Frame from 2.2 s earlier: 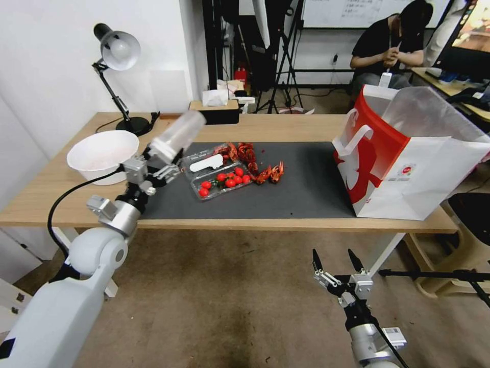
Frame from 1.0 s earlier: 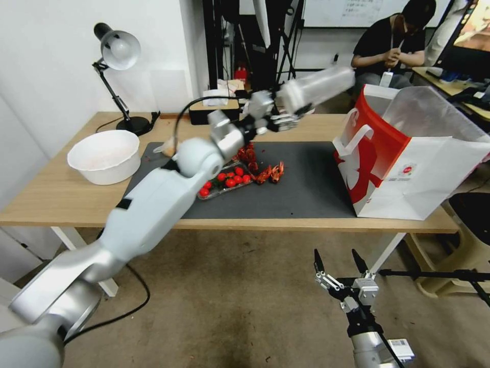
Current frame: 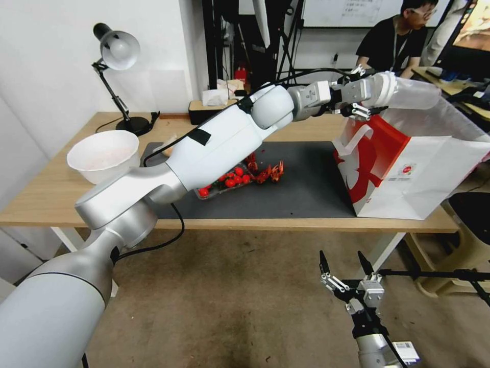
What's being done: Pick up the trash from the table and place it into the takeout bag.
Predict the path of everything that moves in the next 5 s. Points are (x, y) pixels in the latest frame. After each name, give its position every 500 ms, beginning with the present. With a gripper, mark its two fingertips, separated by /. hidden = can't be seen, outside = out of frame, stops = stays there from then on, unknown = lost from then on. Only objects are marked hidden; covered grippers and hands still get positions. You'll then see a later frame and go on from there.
clear plastic cup: (403, 93) (395, 119) hidden hidden hidden hidden hidden hidden hidden hidden hidden
robot's left gripper: (383, 71)/(387, 107) (372, 58)/(385, 100) (292, 72)/(319, 99) (252, 86)/(282, 105) (228, 92)/(261, 105) (181, 125)/(217, 131) (147, 179)/(184, 182) (132, 217)/(171, 217) (144, 171)/(179, 170) (159, 138)/(189, 137) (159, 134)/(187, 135)

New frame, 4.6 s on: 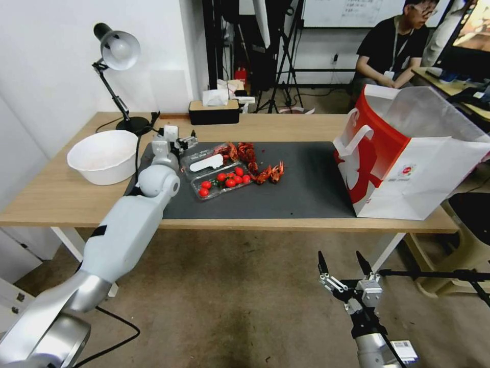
small plastic bag with bun: (171, 147) (171, 147) (171, 147) (169, 145) (192, 120) (262, 86) (333, 72) (369, 77) (406, 82) hidden hidden
robot's left gripper: (162, 131)/(192, 131) (157, 136)/(185, 137) (162, 141)/(187, 141) (164, 146)/(176, 146) (188, 118)/(189, 118) (259, 84)/(261, 85) (360, 72)/(362, 74) (404, 83)/(406, 85) (404, 87)/(406, 88) (406, 88)/(411, 95) (407, 70)/(428, 99)
robot's right gripper: (356, 250)/(320, 250) (359, 253)/(322, 253) (359, 254)/(322, 254) (358, 254)/(321, 254) (356, 252)/(320, 252) (359, 254)/(322, 253) (363, 257)/(326, 255) (362, 260)/(324, 258) stops

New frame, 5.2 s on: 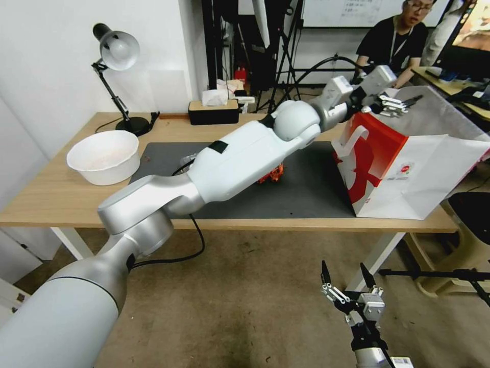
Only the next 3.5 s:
robot's left gripper: (390, 63)/(419, 94) (285, 81)/(315, 101) (211, 120)/(242, 129) (178, 158)/(210, 165) (146, 202)/(180, 205) (133, 222)/(169, 224) (129, 223)/(166, 225) (128, 226)/(164, 228)
robot's right gripper: (362, 263)/(325, 261) (359, 263)/(323, 261) (361, 263)/(323, 261) (361, 257)/(324, 256) (364, 249)/(327, 250) (372, 237)/(334, 236) (371, 230)/(334, 229) (368, 230)/(332, 229)

